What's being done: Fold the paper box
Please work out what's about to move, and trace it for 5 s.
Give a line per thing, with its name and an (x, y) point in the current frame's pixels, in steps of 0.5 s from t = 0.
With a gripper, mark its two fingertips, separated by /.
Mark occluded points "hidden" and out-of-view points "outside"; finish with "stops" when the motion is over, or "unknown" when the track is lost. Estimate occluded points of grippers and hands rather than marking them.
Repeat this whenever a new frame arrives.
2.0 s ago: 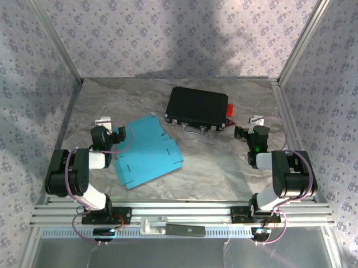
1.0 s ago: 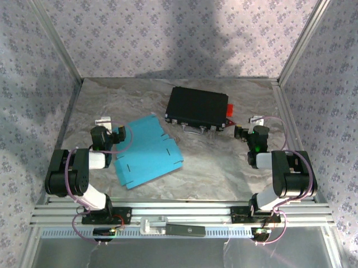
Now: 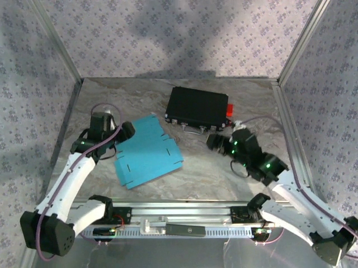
blue and white paper box: (146, 150) (146, 150) (146, 150) (145, 148) (145, 146) (145, 143) (151, 127) (166, 103) (182, 94) (189, 92) (191, 95)
robot's left gripper: (117, 135)/(130, 128) (113, 150)/(122, 141) (115, 154)/(124, 145) (116, 153)/(123, 145) (119, 153)/(125, 146) (117, 153)/(125, 144) (104, 128)/(116, 120) (139, 119)/(152, 127) (159, 104)/(169, 117) (171, 109)/(171, 109) (164, 98)/(164, 98)
robot's right gripper: (210, 138)/(222, 141) (172, 173)/(183, 177) (159, 170)/(165, 175) (156, 167)/(161, 173) (157, 162)/(161, 167) (159, 160)/(159, 160) (153, 142)/(153, 142) (165, 105)/(165, 106) (182, 100)/(182, 100) (189, 98)/(189, 99) (195, 77)/(204, 88)

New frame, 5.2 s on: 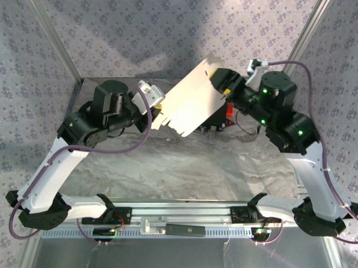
blue and white paper box: (192, 98) (180, 123) (182, 133) (185, 136) (187, 136) stops
robot's left gripper: (160, 106)/(160, 106) (162, 118)/(162, 118) (165, 120)/(166, 120) (167, 123)/(167, 123) (170, 121)/(170, 121) (163, 107)/(173, 114) (159, 117)/(168, 113) (162, 121)/(171, 115) (166, 121)/(174, 116) (165, 125)/(172, 119) (169, 124)/(175, 117)
robot's right gripper: (211, 74)/(221, 84) (208, 101)/(216, 113) (198, 100)/(203, 111) (189, 103)/(193, 114) (188, 108)/(189, 113) (189, 112)/(189, 113) (189, 112)/(189, 112) stops

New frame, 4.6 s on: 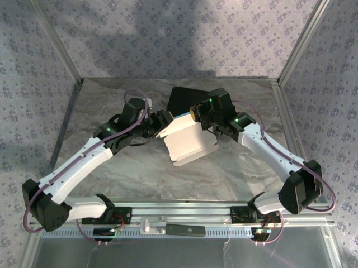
robot's left gripper: (165, 125)/(172, 119) (169, 123)/(176, 116) (171, 121)/(174, 116) (173, 116)/(173, 116) (167, 119)/(172, 108) (139, 131)/(140, 128) (155, 129)/(156, 127) (163, 126)/(164, 124) (168, 127)/(169, 124) (166, 129)/(170, 126) (155, 134)/(163, 131)
robot's right gripper: (191, 112)/(191, 112) (192, 111)/(192, 111) (192, 113)/(192, 114) (194, 113)/(194, 113) (193, 114)/(193, 115) (198, 115)/(198, 115) (200, 115)/(200, 115) (202, 111)/(202, 111) (203, 108)/(203, 108) (201, 110)/(201, 110) (198, 115)/(198, 115)

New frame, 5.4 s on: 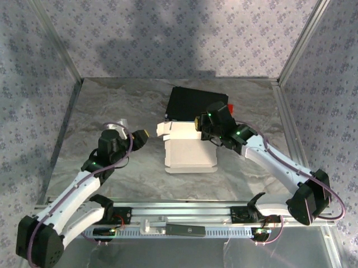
blue and white paper box: (190, 143) (195, 148) (199, 151) (200, 150) (202, 151) (205, 151) (206, 149) (207, 150) stops
robot's left gripper: (139, 136)/(146, 132) (150, 131)/(153, 131) (163, 134)/(167, 135) (167, 136)/(172, 138) (163, 140)/(169, 142) (170, 144)/(175, 148) (169, 144)/(175, 148) (169, 144)/(175, 149) (169, 145)/(175, 149) (170, 145)/(176, 149) (174, 144)/(178, 148)
robot's right gripper: (197, 122)/(197, 122) (199, 124)/(199, 124) (201, 127)/(201, 127) (201, 126)/(201, 126) (201, 125)/(201, 125) (200, 126)/(200, 127) (203, 124)/(203, 124) (204, 129)/(204, 129) stops

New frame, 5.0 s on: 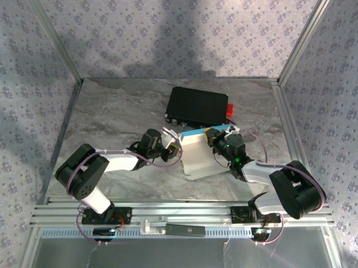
robot's left gripper: (174, 144)/(179, 148) (177, 144)/(181, 149) (177, 142)/(181, 147) (180, 144)/(182, 146) (181, 141)/(185, 146) (184, 139)/(188, 143) (186, 136)/(189, 139) (186, 135)/(190, 137) (185, 133)/(189, 135) (185, 132)/(189, 134) (185, 131)/(187, 132)

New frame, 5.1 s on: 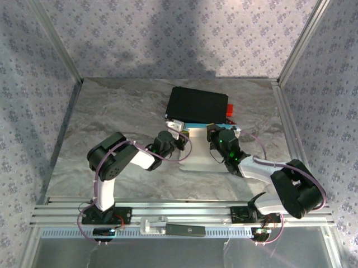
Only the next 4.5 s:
blue and white paper box: (209, 147) (207, 148) (205, 149) (204, 151) (205, 157) (205, 153) (205, 150) (208, 150) stops
robot's left gripper: (185, 131)/(188, 132) (185, 129)/(189, 130) (186, 129)/(186, 129) (180, 136)/(187, 140) (178, 143)/(185, 150) (179, 141)/(189, 150) (161, 128)/(169, 131) (176, 139)/(179, 140) (176, 143)/(180, 145) (176, 142)/(180, 144)
robot's right gripper: (207, 126)/(207, 126) (206, 124)/(206, 124) (206, 124)/(206, 124) (201, 126)/(201, 126) (199, 126)/(199, 127) (200, 125)/(200, 125) (199, 124)/(199, 124) (200, 123)/(200, 123) stops

